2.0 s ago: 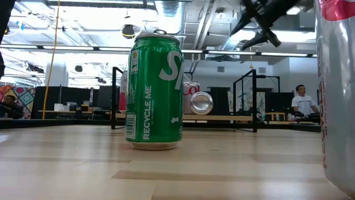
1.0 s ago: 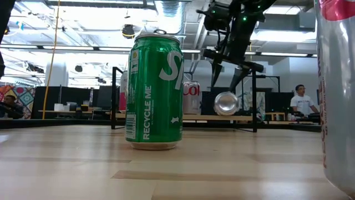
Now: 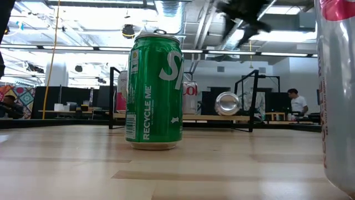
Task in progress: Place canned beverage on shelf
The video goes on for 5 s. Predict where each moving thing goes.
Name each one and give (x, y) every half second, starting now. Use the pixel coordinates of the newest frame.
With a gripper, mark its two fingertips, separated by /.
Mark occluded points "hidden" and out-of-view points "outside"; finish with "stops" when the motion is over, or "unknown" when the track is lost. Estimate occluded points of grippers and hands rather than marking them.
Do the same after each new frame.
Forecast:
silver Diet Coke can: (226, 104) (221, 104) (215, 104) (209, 104) (203, 104) (201, 104) (200, 104) (202, 104) (201, 104) (201, 100) (201, 95)
robot's right gripper: (220, 42)/(233, 47) (219, 56)/(233, 61) (206, 84)/(221, 87) (206, 90)/(221, 92) (197, 101)/(212, 105) (198, 102)/(213, 106) (202, 103)/(213, 105) (203, 88)/(210, 89) (199, 69)/(210, 73) (193, 89)/(210, 93) (200, 108)/(215, 108)

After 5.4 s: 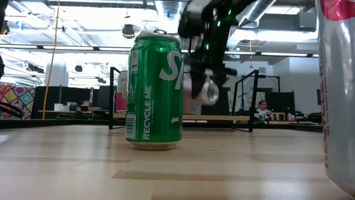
silver Diet Coke can: (200, 92) hidden hidden hidden hidden hidden hidden hidden (190, 8) (191, 58) (188, 78)
robot's left gripper: outside outside outside outside outside outside outside outside (195, 1)/outside (198, 58)/(195, 56) (195, 74)/(194, 72)
robot's right gripper: (196, 97)/(209, 98) (197, 17)/(209, 22) outside outside outside outside outside outside outside outside/(247, 5) outside/(249, 7)

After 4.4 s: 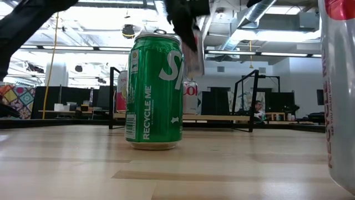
silver Diet Coke can: (192, 54) (189, 76) (187, 87) (192, 94) (192, 94) (191, 94) (191, 94) (190, 94) (189, 93) (190, 93) (195, 91)
robot's left gripper: (199, 49)/(195, 46) (195, 74)/(193, 72) (192, 82)/(191, 81) (195, 80)/(194, 79) (196, 72)/(196, 70) (177, 40)/(180, 36) (165, 9)/outside (162, 9)/outside (159, 10)/outside stops
robot's right gripper: outside/(247, 5) outside/(248, 6) outside/(249, 7) outside/(249, 7) outside/(249, 7) (224, 16)/(234, 23) (196, 50)/(208, 54) (189, 74)/(204, 74) (180, 80)/(194, 83) (185, 80)/(194, 83) (193, 74)/(196, 77)

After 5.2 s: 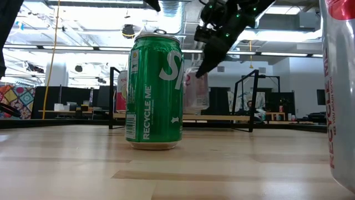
silver Diet Coke can: (197, 89) (199, 89) (204, 93) (205, 94) (205, 94) (205, 94) (205, 94) (205, 94) (203, 94) (201, 93) (199, 93)
robot's right gripper: (197, 73)/(197, 74) (200, 75)/(197, 76) (200, 75)/(197, 76) (198, 62)/(199, 64) (199, 58)/(212, 63) (199, 60)/(213, 65) (195, 65)/(210, 71) (196, 69)/(211, 74) (195, 76)/(209, 81) (196, 76)/(207, 80) (196, 76)/(200, 79)

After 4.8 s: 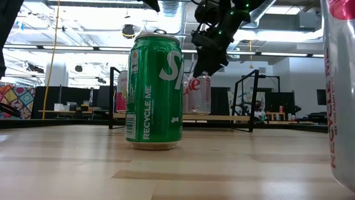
robot's right gripper: (196, 76)/(203, 79) (196, 75)/(197, 78) (195, 74)/(195, 76) (196, 75)/(196, 76) (193, 70)/(195, 71) (199, 51)/(200, 54) (205, 73)/(205, 73) (201, 69)/(201, 69) (193, 65)/(193, 65) (201, 78)/(201, 78) (204, 77)/(204, 77)

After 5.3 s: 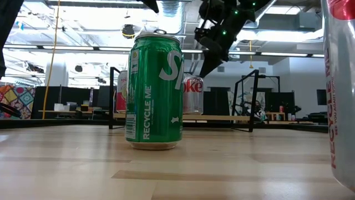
robot's left gripper: (157, 11)/(159, 0) (157, 12)/(159, 1) (161, 9)/outside outside outside outside outside outside outside stops
robot's right gripper: (201, 75)/(201, 75) (200, 74)/(200, 74) (199, 54)/(199, 54) outside outside (210, 36)/(210, 36) (203, 74)/(203, 74) (199, 77)/(199, 77) (195, 63)/(195, 63) (194, 65)/(194, 65) (192, 63)/(192, 63)

